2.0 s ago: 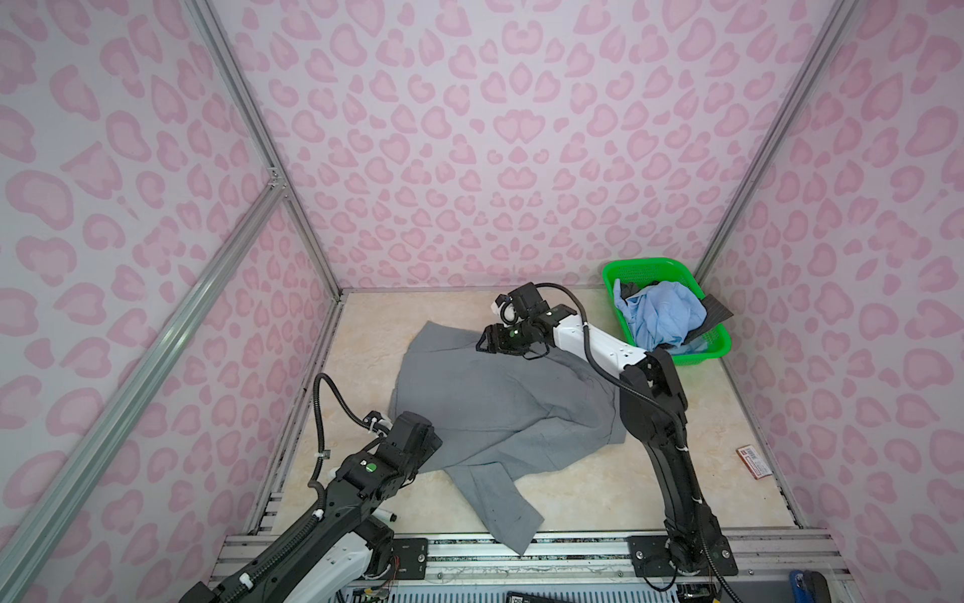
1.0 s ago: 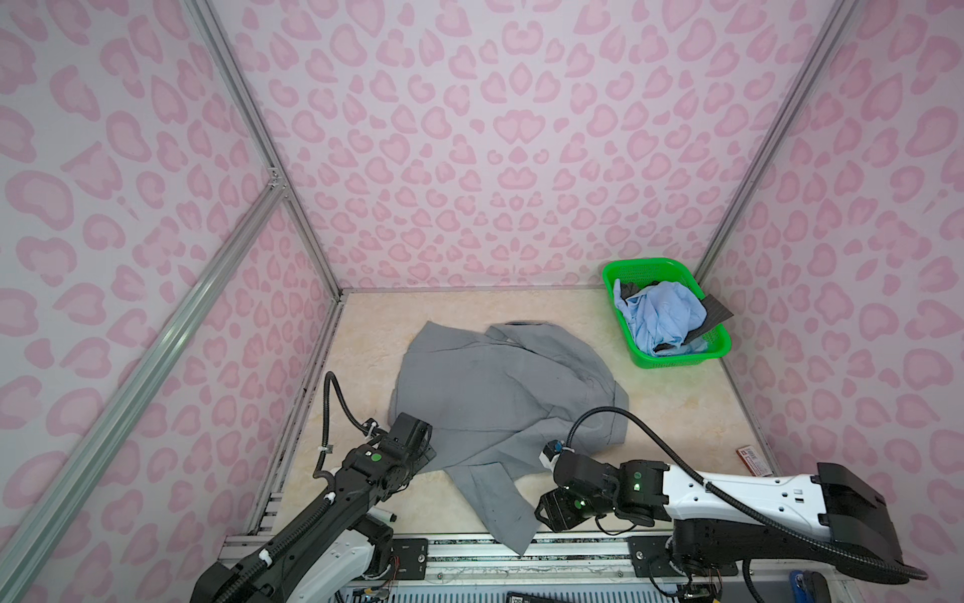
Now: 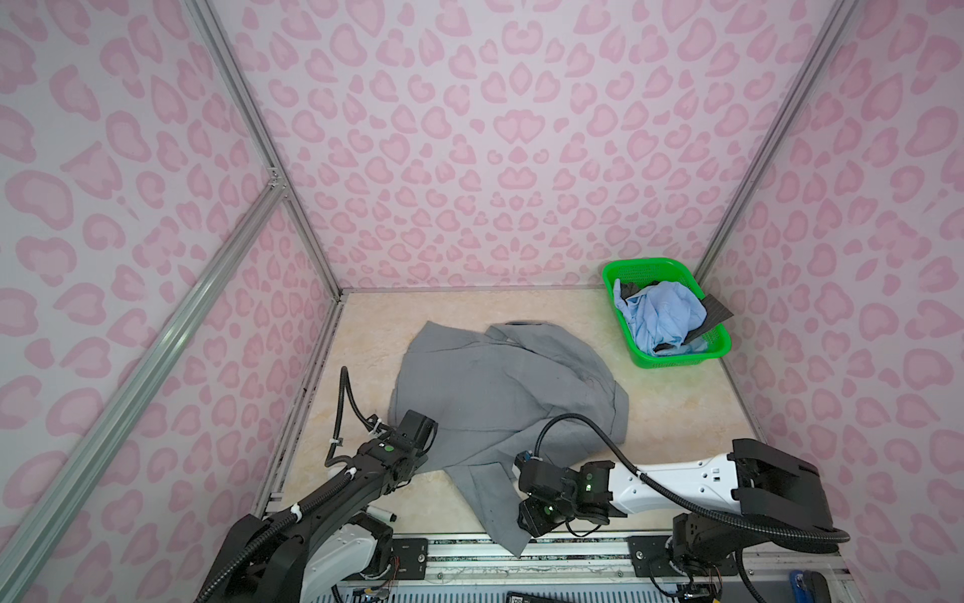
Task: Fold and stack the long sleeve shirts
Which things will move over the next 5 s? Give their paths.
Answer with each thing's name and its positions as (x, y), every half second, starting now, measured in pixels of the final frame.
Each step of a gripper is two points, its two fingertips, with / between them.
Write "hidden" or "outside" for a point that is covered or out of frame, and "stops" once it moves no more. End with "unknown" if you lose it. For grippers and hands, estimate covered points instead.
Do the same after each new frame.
grey long sleeve shirt: (505, 412) (505, 412) (503, 413) (502, 414) (509, 407) (529, 394) (551, 390) (531, 409) (506, 430) stops
robot's left gripper: (394, 468)/(410, 455) (398, 466)/(412, 456) (406, 471)/(419, 464) (413, 468)/(414, 467) (417, 432)/(418, 431) (409, 412)/(411, 411) (403, 421)/(404, 420) (412, 480)/(413, 479) (389, 437)/(426, 417) (376, 402)/(411, 381) (372, 392)/(404, 373)
robot's right gripper: (520, 524)/(534, 516) (521, 525)/(529, 521) (519, 529)/(530, 522) (521, 529)/(524, 526) (548, 456)/(548, 456) (697, 371)/(697, 371) (792, 340)/(792, 340) (701, 405)/(708, 403) (616, 389)/(647, 382) (505, 342)/(529, 335) (481, 354)/(500, 340)

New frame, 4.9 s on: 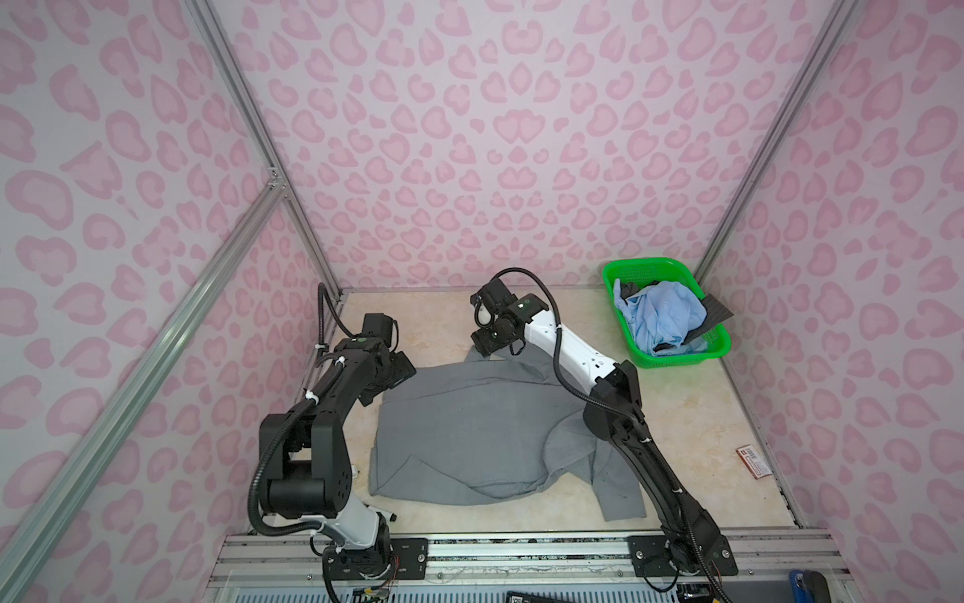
grey long sleeve shirt: (506, 430) (506, 430) (507, 427) (510, 419) (523, 412) stops
robot's left gripper: (373, 395)/(404, 375) (375, 390)/(402, 375) (390, 382)/(404, 375) (396, 375)/(397, 375) (395, 373)/(396, 372) (394, 365)/(405, 359) (391, 416)/(412, 398) (410, 428)/(432, 418) (420, 434)/(431, 430) (423, 429)/(424, 429) (417, 412)/(418, 412)
robot's right gripper: (478, 348)/(499, 336) (494, 348)/(504, 339) (502, 335)/(502, 335) (524, 303)/(524, 303) (581, 311)/(589, 315) (584, 308)/(603, 316) (596, 383)/(622, 388) (612, 420)/(640, 425) (616, 420)/(644, 425) (616, 425)/(645, 432) (613, 459)/(644, 468)

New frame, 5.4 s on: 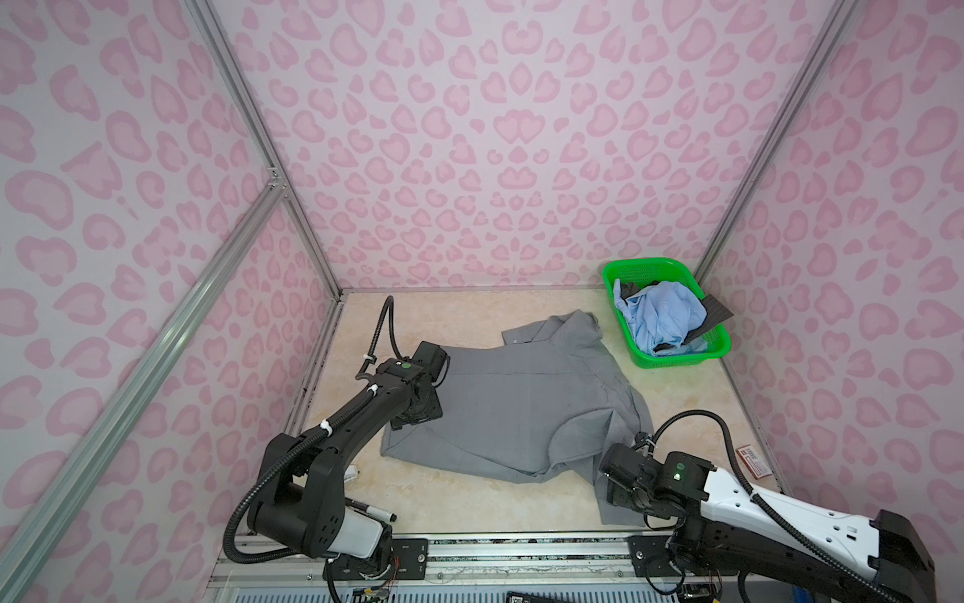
grey long sleeve shirt: (526, 410) (526, 410) (526, 409) (525, 407) (524, 406) (520, 406) (518, 406) (517, 406) (517, 406) (513, 407) (506, 411)
robot's left gripper: (402, 420)/(429, 413) (402, 428)/(426, 423) (406, 430)/(422, 427) (405, 426)/(429, 421) (417, 428)/(429, 426) (423, 428)/(424, 428) (417, 411)/(418, 411) (407, 416)/(408, 416) (405, 432)/(428, 427) (408, 431)/(422, 429) (410, 435)/(413, 435)
robot's right gripper: (612, 491)/(644, 499) (614, 507)/(635, 511) (619, 509)/(620, 510) (612, 481)/(613, 481) (613, 479)/(614, 479) (615, 476)/(615, 476) (627, 450)/(627, 450) (648, 410)/(648, 410) (642, 409)/(642, 409) stops

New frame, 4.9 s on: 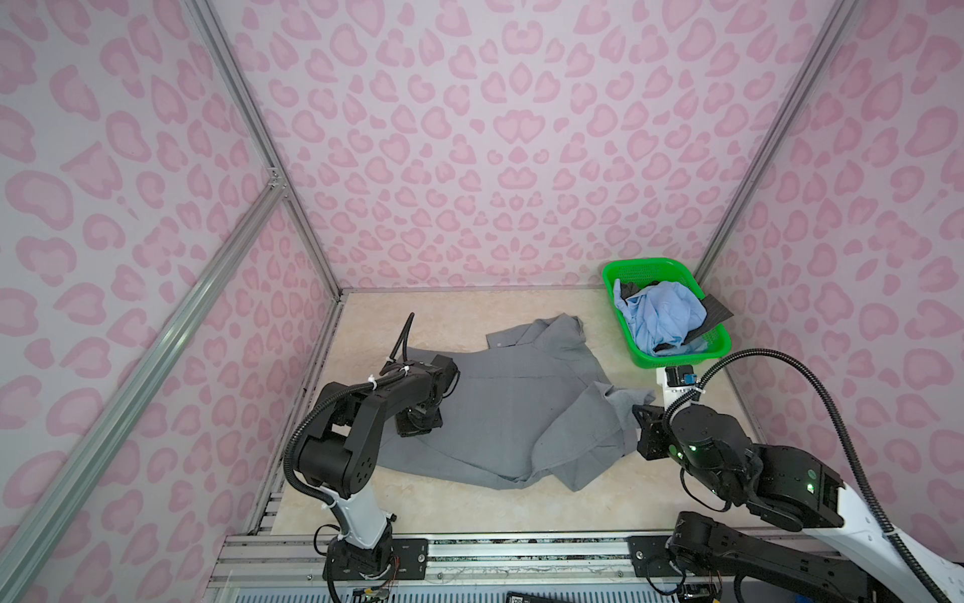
grey long sleeve shirt: (508, 410) (505, 412) (505, 412) (500, 414) (493, 418) (530, 401) (553, 390) (550, 389) (549, 391) stops
robot's left gripper: (409, 434)/(414, 433) (412, 430)/(413, 430) (382, 442)/(412, 434) (388, 445)/(402, 441) (394, 446)/(394, 446) (442, 415)/(443, 415) (440, 389)/(453, 386) (428, 405)/(449, 400) (440, 406)/(447, 405) (435, 420)/(454, 417) (437, 429)/(459, 425)
robot's right gripper: (635, 408)/(635, 408) (639, 407)/(639, 407) (636, 409)/(636, 409) (636, 411)/(636, 411) (638, 411)/(638, 411) (668, 406)/(669, 406) (673, 400)/(673, 400) (655, 399)/(655, 399) stops

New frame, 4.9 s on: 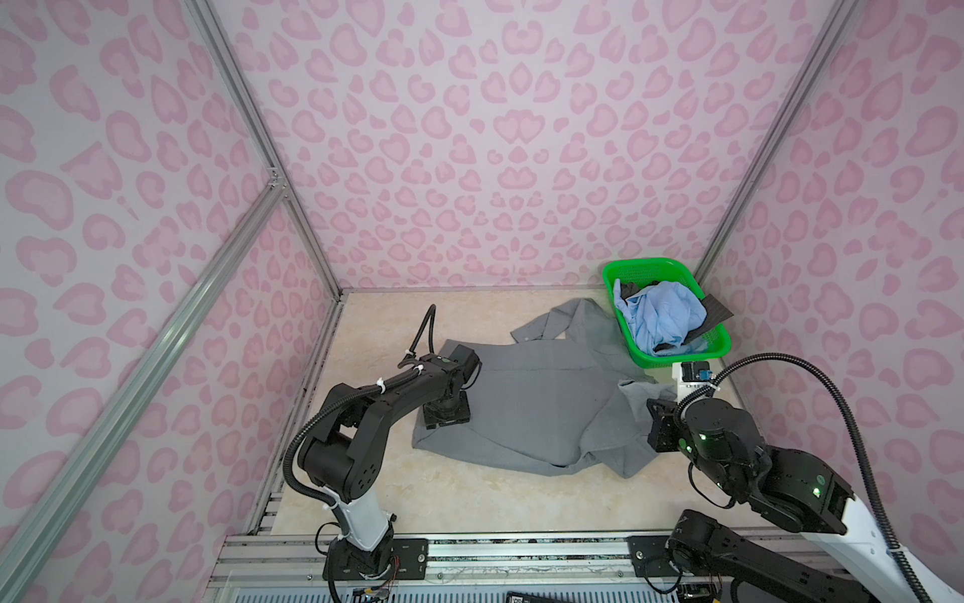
grey long sleeve shirt: (548, 396) (548, 396) (544, 399) (539, 401) (538, 401) (538, 401) (535, 402) (526, 406) (523, 408) (526, 406) (529, 400)
robot's left gripper: (436, 425)/(458, 421) (448, 429)/(457, 427) (448, 429)/(449, 429) (442, 425)/(443, 425) (426, 437)/(446, 433) (419, 422)/(447, 417) (418, 433)/(437, 430) (419, 437)/(428, 436) (418, 441)/(419, 441) (426, 417)/(427, 417) (405, 415)/(406, 415)
robot's right gripper: (649, 402)/(649, 401) (649, 401)/(649, 401) (649, 401)/(649, 401) (648, 400)/(649, 400) (645, 402)/(646, 402) (644, 404)/(644, 404) (644, 405)/(645, 405) (645, 404)/(645, 404) (647, 404)/(647, 404) (654, 395)/(654, 395) (679, 361)/(679, 361)

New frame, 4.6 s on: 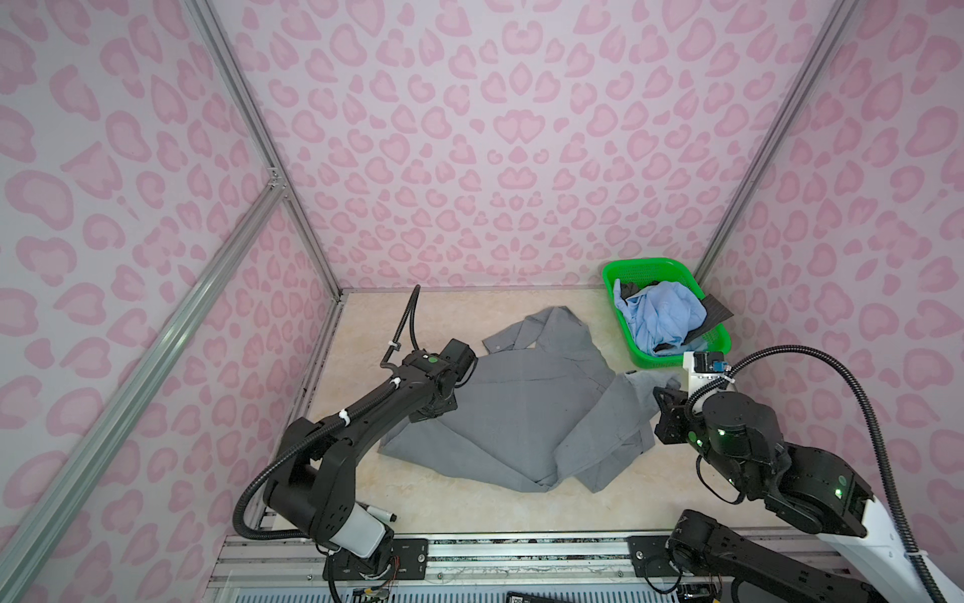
robot's left gripper: (425, 409)/(426, 409) (399, 418)/(400, 417) (386, 430)/(387, 430) (381, 446)/(382, 446) (372, 468)/(373, 467) (377, 470)/(378, 470) (386, 454)/(387, 453) (389, 443)/(390, 443) stops
robot's right gripper: (656, 389)/(656, 389) (682, 354)/(682, 354) (664, 330)/(665, 330) (679, 347)/(679, 346) (691, 351)/(691, 351) (670, 369)/(670, 369) (650, 340)/(650, 340) (615, 320)/(615, 320) (617, 310)/(617, 310) (594, 315)/(594, 315) (587, 311)/(616, 305)

